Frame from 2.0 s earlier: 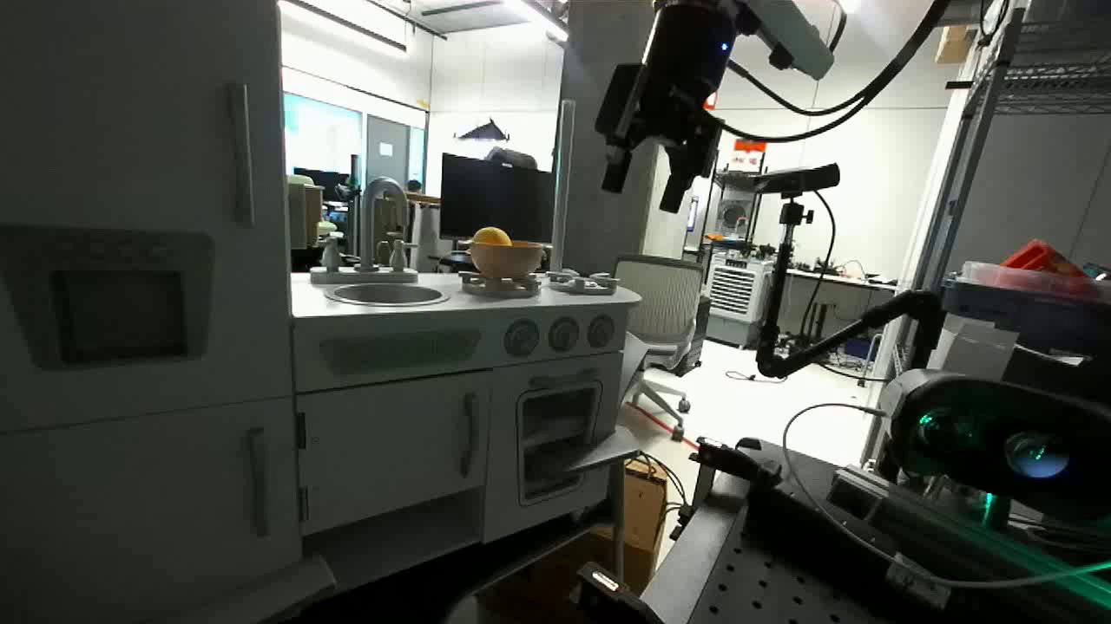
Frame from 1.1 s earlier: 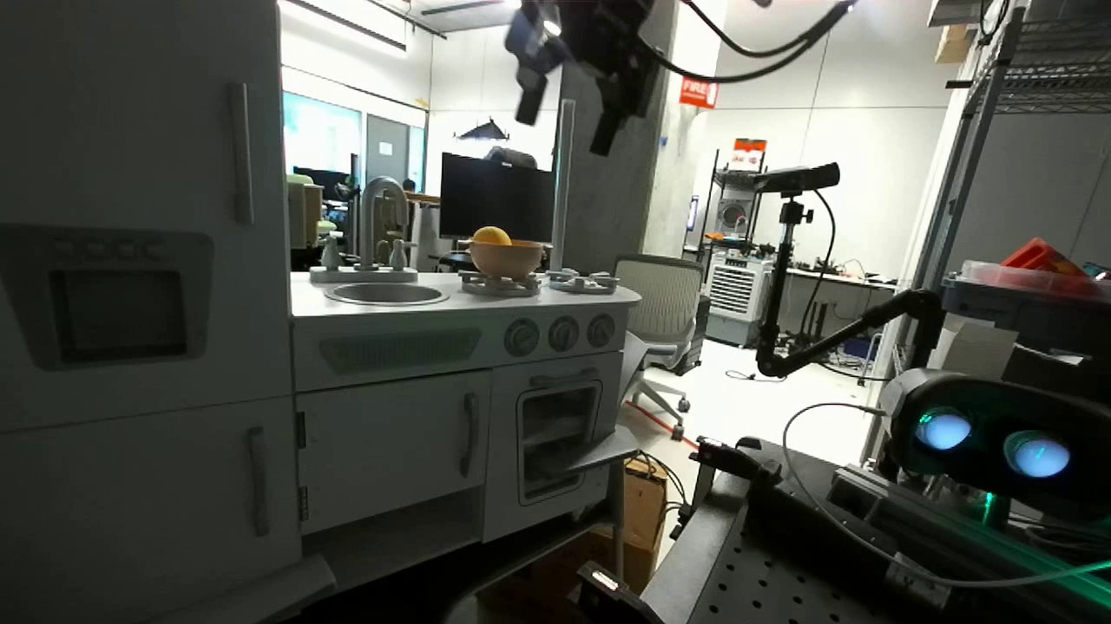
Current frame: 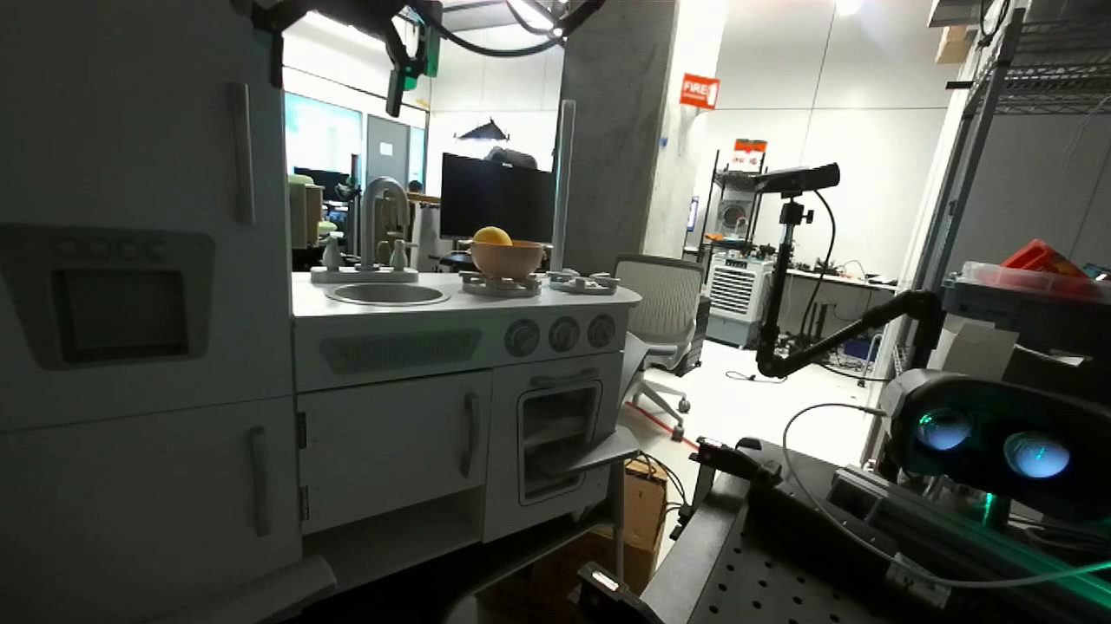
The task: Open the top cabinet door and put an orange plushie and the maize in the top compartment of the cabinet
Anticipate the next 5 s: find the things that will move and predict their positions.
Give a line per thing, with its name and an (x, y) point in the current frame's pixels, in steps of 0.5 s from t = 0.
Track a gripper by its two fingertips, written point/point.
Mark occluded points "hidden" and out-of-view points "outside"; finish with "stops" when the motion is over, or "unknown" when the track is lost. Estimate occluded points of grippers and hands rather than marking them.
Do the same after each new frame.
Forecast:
white cabinet door with handle: (142, 206) (142, 206) (142, 206) (142, 206) (142, 206) (138, 211) (128, 222) (119, 233) (74, 298) (24, 374) hidden
gripper: (390, 113)/(284, 87) (347, 133)/(239, 114) (302, 139)/(185, 120) (285, 135)/(165, 115) (268, 146)/(185, 134) (255, 151)/(236, 149) (248, 149)/(228, 148) (205, 139)/(183, 138) (100, 134)/(43, 132) outside outside

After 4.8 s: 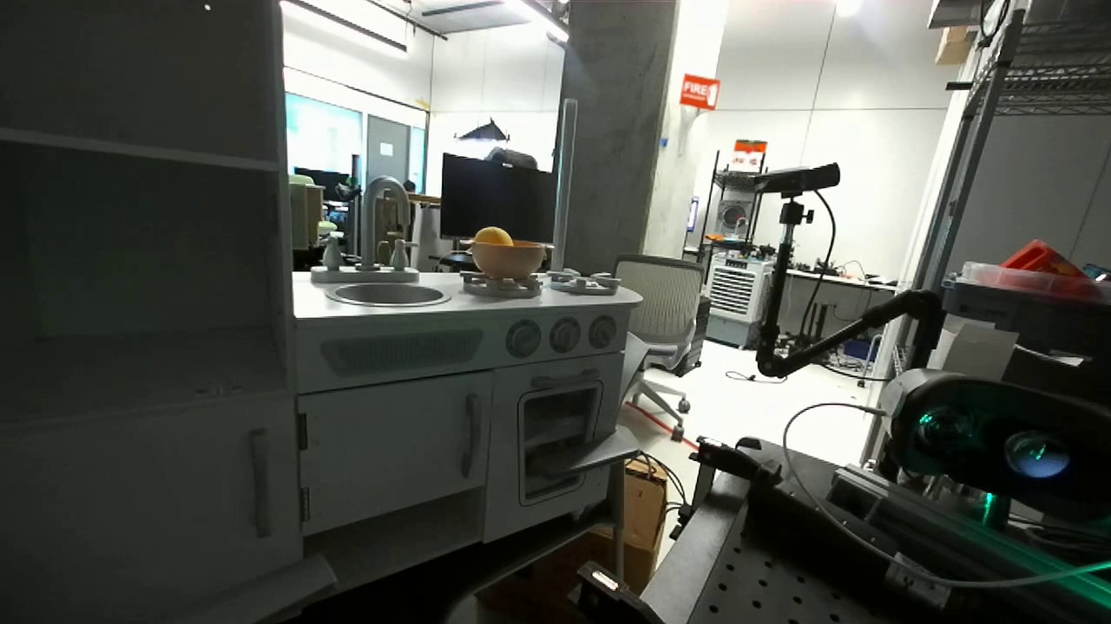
gripper: outside outside (251, 11)/(74, 7) (441, 100)/(374, 114) (510, 163)/(466, 177) (498, 208)/(456, 220) (504, 219)/(461, 226) (522, 208)/(476, 208) (545, 216)/(497, 216) (548, 221)/(499, 220) (537, 239)/(488, 237)

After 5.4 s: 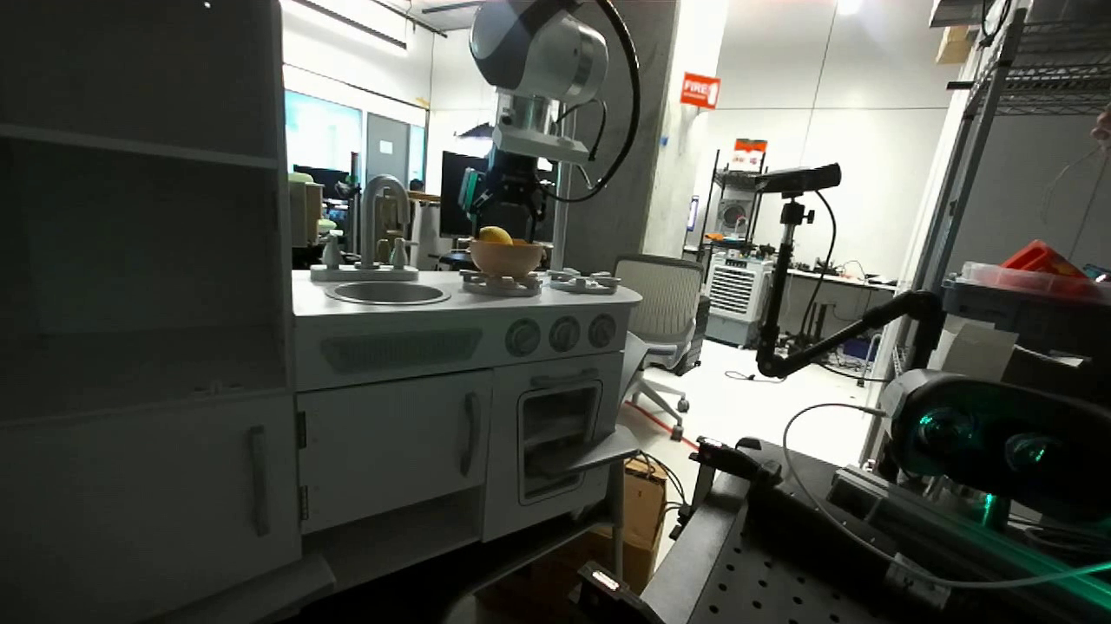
orange plushie: (491, 243) (492, 244) (493, 244) (493, 241) (493, 220) (430, 192) (381, 171) (266, 123) (162, 70) (110, 40) (92, 52)
gripper: (528, 241)/(480, 238) (519, 239)/(471, 235) (507, 242)/(474, 240) (496, 242)/(489, 241) (493, 218)/(487, 217) (427, 184)/(420, 183) (383, 172)/(376, 171) (247, 131)/(234, 130) (151, 49)/(133, 47) (109, 22)/(92, 20) (76, 24)/(58, 24)

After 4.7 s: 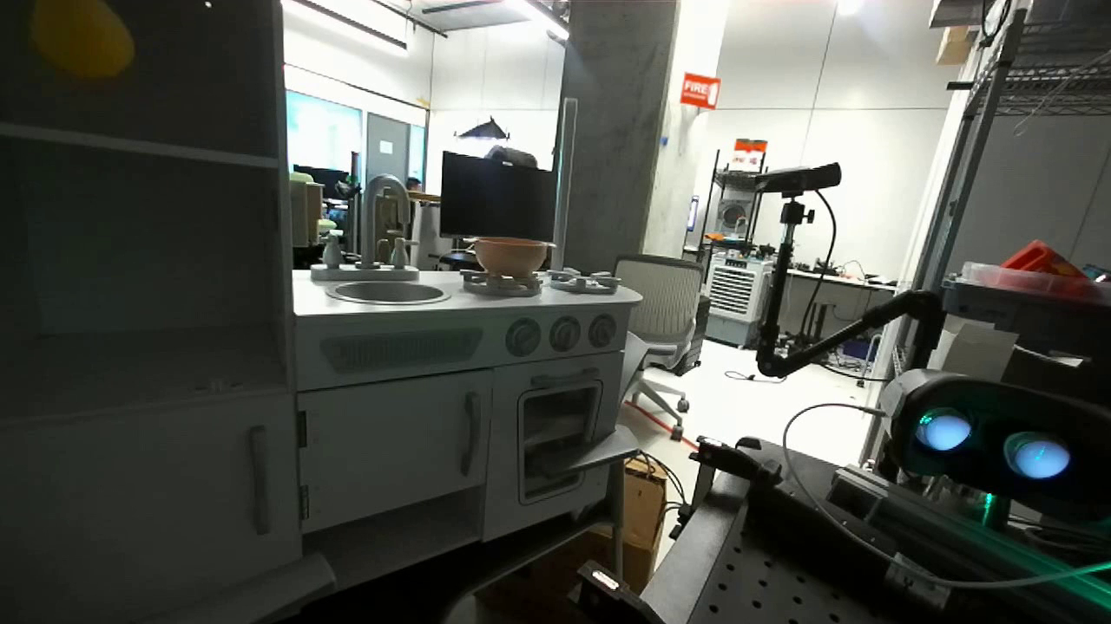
orange plushie: (82, 33) (103, 68) (161, 102) (185, 113) (209, 124) (219, 128) stops
gripper: (81, 12)/(63, 11) (104, 49)/(88, 50) (160, 78)/(146, 80) (172, 69)/(128, 74) (178, 46)/(67, 54) outside outside/(115, 1) (498, 74)/(443, 81) (625, 124)/(579, 129) (600, 189)/(545, 188) (547, 232)/(490, 227)

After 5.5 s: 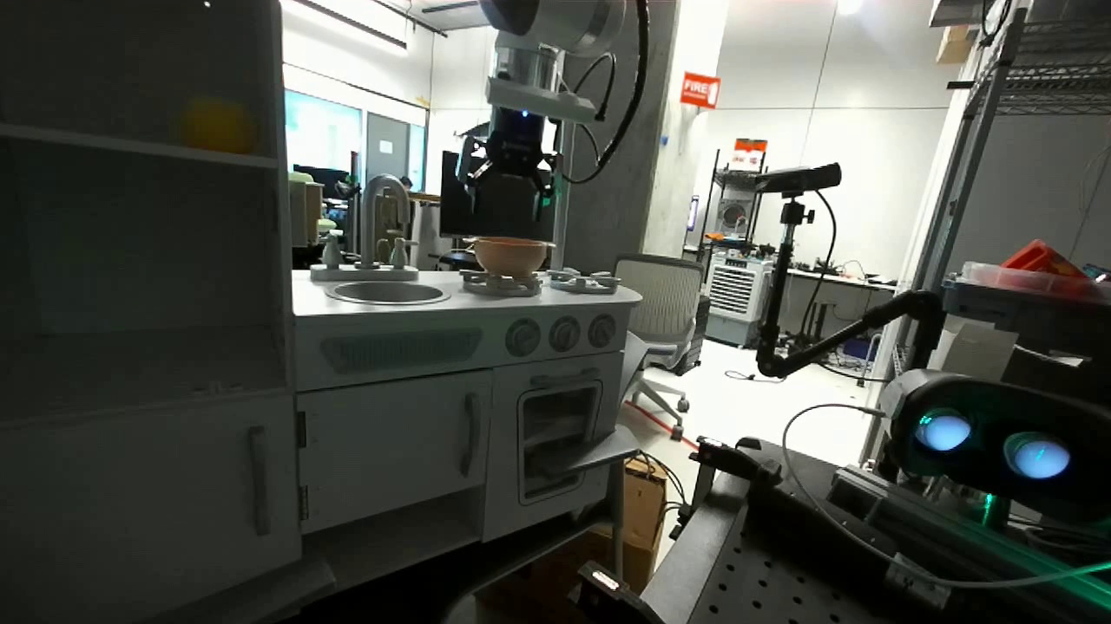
yellow toy maize: hidden hidden hidden hidden hidden hidden hidden (495, 206) (418, 153) (347, 103) (225, 60)
gripper: (535, 220)/(480, 214) (546, 234)/(494, 231) (544, 238)/(494, 236) (540, 242)/(490, 239) (535, 256)/(485, 254) (525, 265)/(492, 264) (514, 265)/(496, 265) (506, 216)/(487, 215) (429, 174)/(406, 171) (356, 131)/(328, 126) (230, 92)/(185, 90)

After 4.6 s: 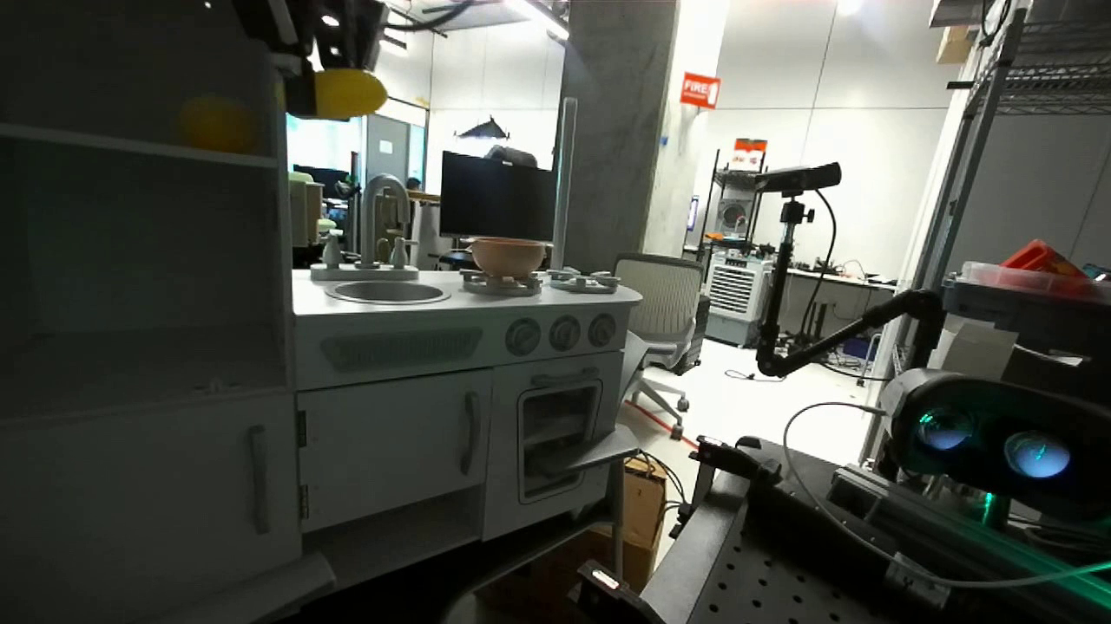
yellow toy maize: (333, 94) (198, 51) (161, 31) (155, 52) (158, 88) (161, 122) (163, 131) stops
gripper: (337, 123)/(307, 119) (212, 78)/(164, 77) (180, 32)/(131, 33) (149, 41)/(102, 44) (162, 66)/(122, 71) (186, 85)/(131, 93) (200, 78)/(98, 93) (129, 31)/outside (77, 5)/outside outside (145, 29)/outside

